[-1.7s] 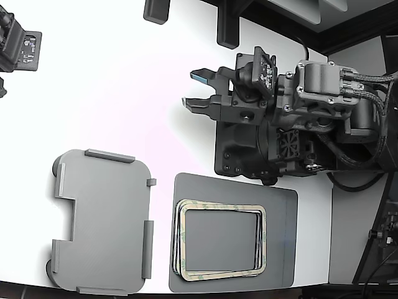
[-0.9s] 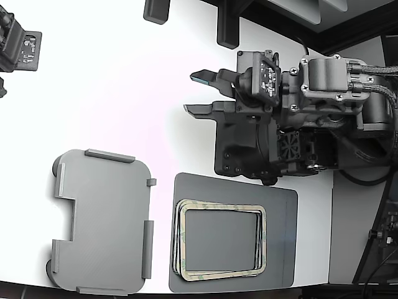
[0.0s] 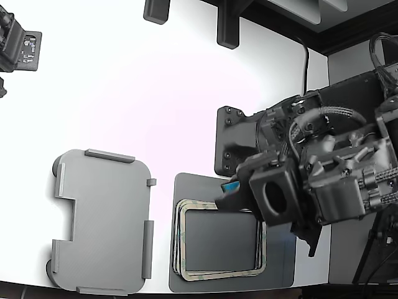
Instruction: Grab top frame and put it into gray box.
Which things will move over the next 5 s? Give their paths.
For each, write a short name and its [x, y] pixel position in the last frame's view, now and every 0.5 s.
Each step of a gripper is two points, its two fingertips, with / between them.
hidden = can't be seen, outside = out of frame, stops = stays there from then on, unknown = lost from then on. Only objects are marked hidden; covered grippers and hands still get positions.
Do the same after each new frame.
black robot gripper: [221, 186]/[216, 202] [231, 217]/[229, 237] [241, 247]/[242, 272] [244, 259]/[246, 282] [246, 264]/[246, 284] [247, 268]/[247, 287] [244, 266]/[244, 283] [241, 265]/[239, 279] [241, 266]/[239, 279] stops

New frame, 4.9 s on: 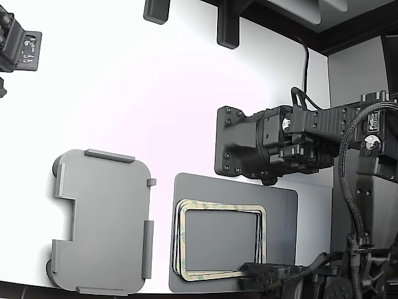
beige rectangular frame: [223, 241] [226, 240] [231, 240] [242, 244] [236, 263] [193, 252] [150, 242] [115, 233] [112, 229] [110, 225] [108, 222]
black robot gripper: [240, 268]/[239, 279] [241, 269]/[240, 279] [244, 271]/[242, 279] [248, 278]/[247, 285] [243, 285]/[243, 290] [210, 257]/[209, 262] [177, 229]/[175, 234] [150, 206]/[148, 211] [148, 204]/[147, 209] [147, 201]/[145, 206] [145, 199]/[144, 204]

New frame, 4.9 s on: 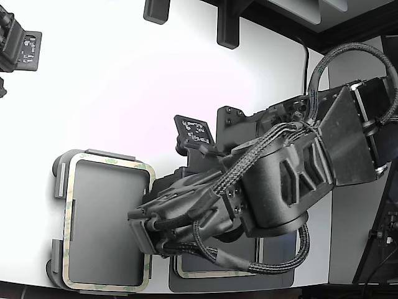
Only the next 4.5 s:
black robot gripper: [146, 199]/[144, 204] [145, 199]/[143, 203] [144, 198]/[143, 203] [143, 198]/[142, 203] [142, 198]/[140, 203] [139, 195]/[134, 201] [135, 170]/[119, 179] [152, 101]/[135, 118] [190, 60]/[182, 90] [191, 71]/[183, 99]

